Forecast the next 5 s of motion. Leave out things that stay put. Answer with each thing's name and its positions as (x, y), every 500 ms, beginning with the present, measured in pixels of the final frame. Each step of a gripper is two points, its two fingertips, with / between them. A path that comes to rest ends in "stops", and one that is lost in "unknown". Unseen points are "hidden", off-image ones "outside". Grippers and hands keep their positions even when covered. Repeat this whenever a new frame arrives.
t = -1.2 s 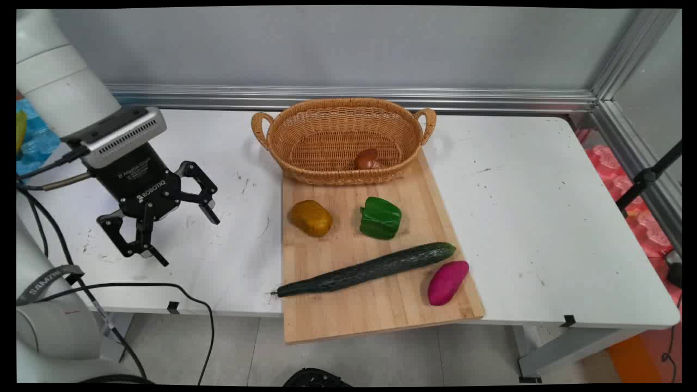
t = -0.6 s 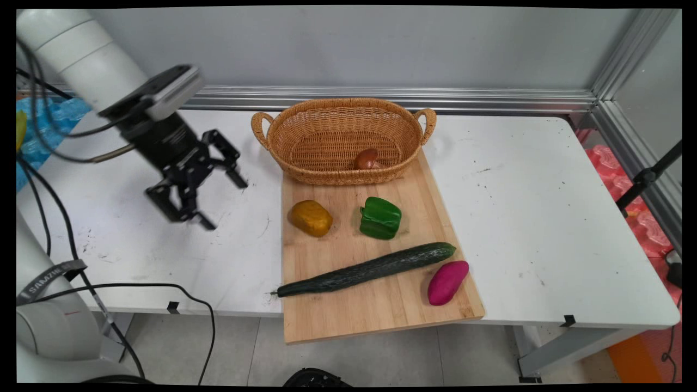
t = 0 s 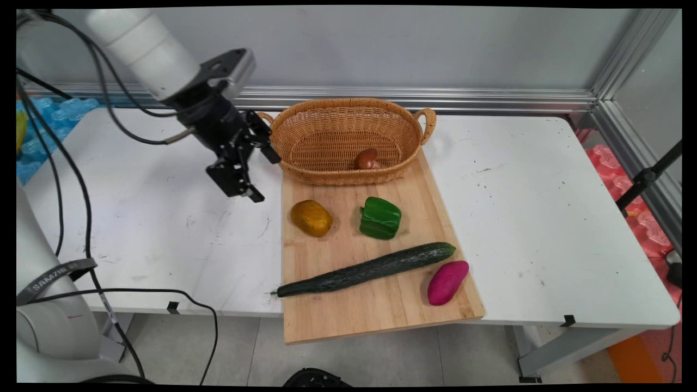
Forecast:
yellow-brown potato: (311, 218) (311, 218) (311, 218) (311, 218) (311, 212) (308, 192) (304, 171) (304, 143) (306, 112) (309, 109) (311, 120)
black two-finger gripper: (261, 199)/(277, 161) (280, 209)/(298, 171) (293, 219)/(316, 183) (298, 227)/(324, 194) (302, 225)/(326, 195) (301, 206)/(320, 177) (299, 187)/(314, 159) (303, 157)/(310, 133) (312, 121)/(308, 103) (315, 118)/(310, 101) (316, 132)/(312, 112)

